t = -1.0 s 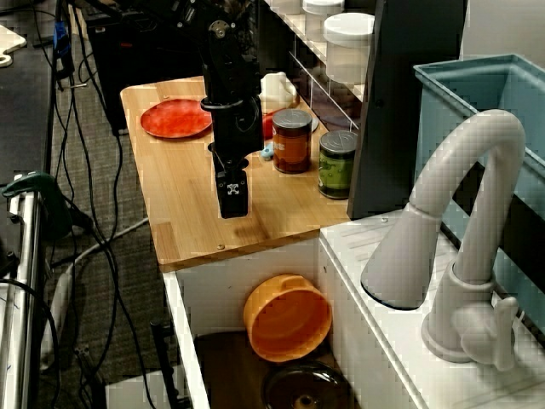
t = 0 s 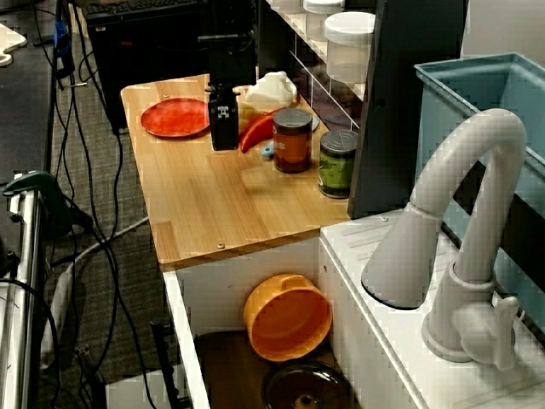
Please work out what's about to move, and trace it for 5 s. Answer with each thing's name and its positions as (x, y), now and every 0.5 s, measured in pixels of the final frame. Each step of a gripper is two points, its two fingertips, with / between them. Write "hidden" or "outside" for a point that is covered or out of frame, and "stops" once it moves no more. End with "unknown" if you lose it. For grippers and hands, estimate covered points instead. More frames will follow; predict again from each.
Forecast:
black gripper: (225, 150)/(225, 146) (238, 148)/(238, 144) (251, 147)/(250, 142) (246, 133)/(246, 129) (244, 126)/(243, 122) (251, 127)/(250, 123) (259, 142)/(257, 138) (260, 149)/(258, 144) (268, 145)/(267, 141) (280, 139)/(278, 135) (287, 138)/(285, 133)

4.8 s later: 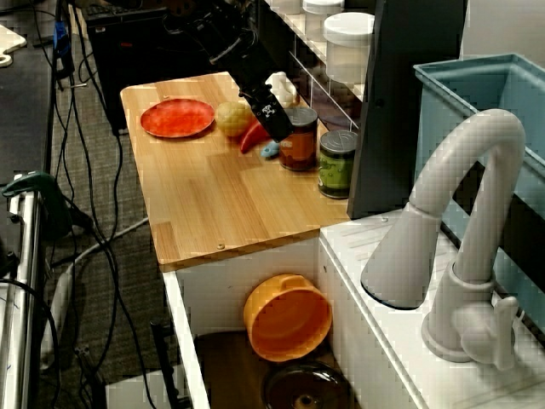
orange-labelled can: (298, 139) (302, 137) (306, 135) (309, 134) (313, 132) (316, 132) stops
black gripper: (284, 137)/(283, 133) (290, 138)/(288, 134) (295, 139)/(294, 135) (298, 142)/(297, 137) (305, 138)/(303, 134) (308, 136)/(307, 132) (306, 137)/(304, 132) (297, 139)/(295, 134) (285, 132)/(284, 128) (271, 130)/(270, 125) (257, 125)/(256, 121)

